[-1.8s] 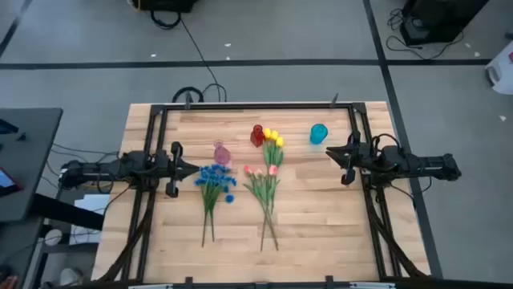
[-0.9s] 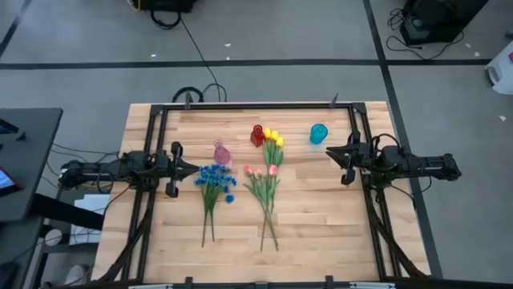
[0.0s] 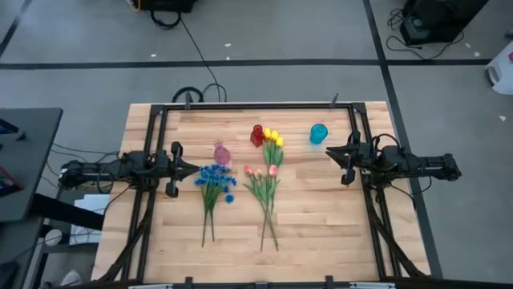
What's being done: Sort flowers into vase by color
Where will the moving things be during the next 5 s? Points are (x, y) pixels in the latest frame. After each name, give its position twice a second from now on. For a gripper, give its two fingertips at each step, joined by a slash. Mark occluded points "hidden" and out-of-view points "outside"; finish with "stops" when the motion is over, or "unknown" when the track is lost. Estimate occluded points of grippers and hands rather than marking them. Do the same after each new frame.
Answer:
robot's left gripper: (199, 168)/(199, 170) (199, 168)/(199, 170) (199, 168)/(199, 170) (196, 165)/(196, 167) (191, 157)/(191, 158) (210, 160)/(210, 161) (221, 174)/(221, 175) (205, 178)/(206, 178) (190, 178)/(191, 178) (180, 182)/(180, 183) (197, 208)/(198, 208)
robot's right gripper: (326, 152)/(327, 148) (326, 152)/(327, 148) (326, 152)/(327, 148) (327, 151)/(327, 147) (339, 138)/(339, 134) (339, 130)/(340, 126) (328, 131)/(329, 128) (308, 147)/(308, 143) stops

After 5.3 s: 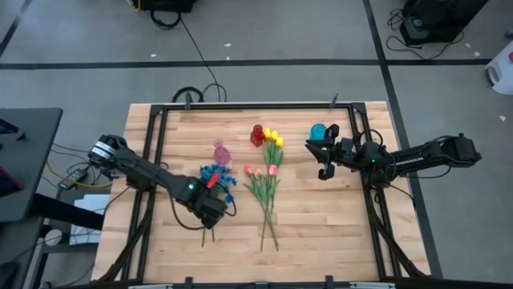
loose blue flower bunch: (212, 193) (212, 193) (214, 194) (215, 194) (215, 193) (215, 192) (220, 178) (228, 154) (237, 134) (226, 125) (206, 123)
compact blue flower bunch: (212, 191) (212, 191) (213, 192) (214, 192) (214, 192) (215, 191) (217, 191) (222, 191) stops
robot's left gripper: (200, 205)/(203, 209) (202, 206)/(209, 213) (205, 212)/(212, 218) (209, 211)/(215, 217) (208, 212)/(215, 218) (209, 215)/(215, 219) (210, 211)/(211, 212) (217, 176)/(218, 177) (229, 137)/(230, 139) (231, 127)/(232, 129) (216, 127)/(217, 128)

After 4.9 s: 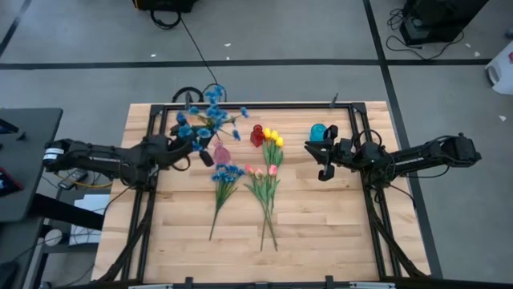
loose blue flower bunch: (208, 122) (201, 126) (204, 125) (208, 131) (214, 137) stops
robot's left gripper: (217, 125)/(219, 127) (215, 128)/(216, 130) (214, 131)/(215, 132) (216, 136)/(218, 138) (216, 136)/(220, 143) (213, 135)/(217, 142) (207, 136)/(213, 146) (191, 166)/(197, 175) (196, 204)/(202, 210) (212, 210)/(220, 215) (214, 207)/(221, 212)

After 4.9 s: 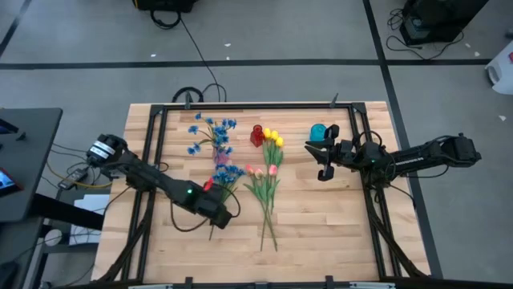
compact blue flower bunch: (224, 191) (229, 193) (233, 195) (240, 188) (244, 178) (240, 172) (223, 167) (207, 164) (183, 154) (168, 124) (161, 110)
robot's left gripper: (215, 208)/(222, 214) (215, 209)/(221, 215) (219, 210)/(219, 211) (219, 200)/(220, 200) (222, 172)/(222, 172) (220, 177)/(220, 177) (208, 174)/(208, 174) (203, 171)/(203, 171) (191, 162)/(191, 162) (182, 142)/(182, 142) (182, 133)/(182, 133)

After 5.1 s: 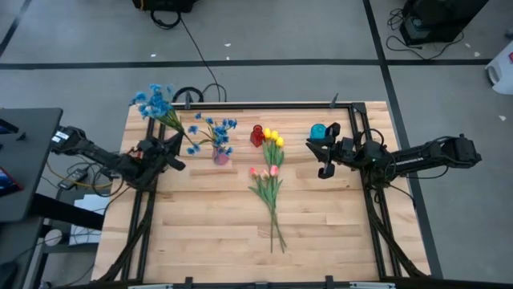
loose blue flower bunch: (214, 136) (216, 137) (221, 138) (223, 138) (227, 138) (228, 135) (225, 134) (223, 134) (222, 134) stops
compact blue flower bunch: (160, 108) (176, 105) (189, 103) (198, 108) (209, 118) (217, 127) (213, 131) (211, 130) (210, 129) stops
robot's left gripper: (183, 133)/(184, 133) (196, 127)/(196, 127) (205, 128)/(205, 128) (209, 130)/(209, 130) (214, 134)/(214, 134) (218, 142)/(218, 142) (215, 146)/(215, 146) (214, 143)/(217, 148) (212, 142)/(216, 149) (210, 142)/(215, 148) (205, 144)/(209, 151)

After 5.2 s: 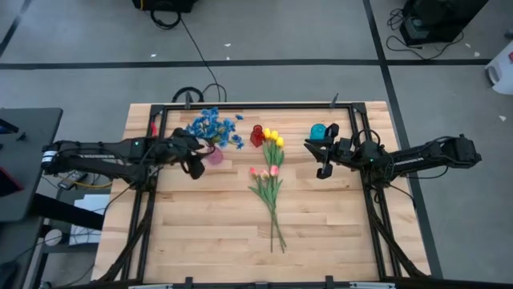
robot's left gripper: (205, 147)/(209, 153) (208, 182)/(208, 189) (222, 185)/(223, 194) (236, 181)/(237, 190) (238, 180)/(239, 188) (238, 175)/(240, 184) stops
robot's right gripper: (305, 144)/(305, 140) (305, 144)/(305, 140) (287, 170)/(287, 166) (274, 205)/(275, 202) (273, 210)/(275, 207) (273, 211)/(275, 208) (271, 211)/(273, 209) (272, 212)/(273, 210) (277, 210)/(278, 209) (276, 216)/(281, 210) (276, 214)/(279, 209)

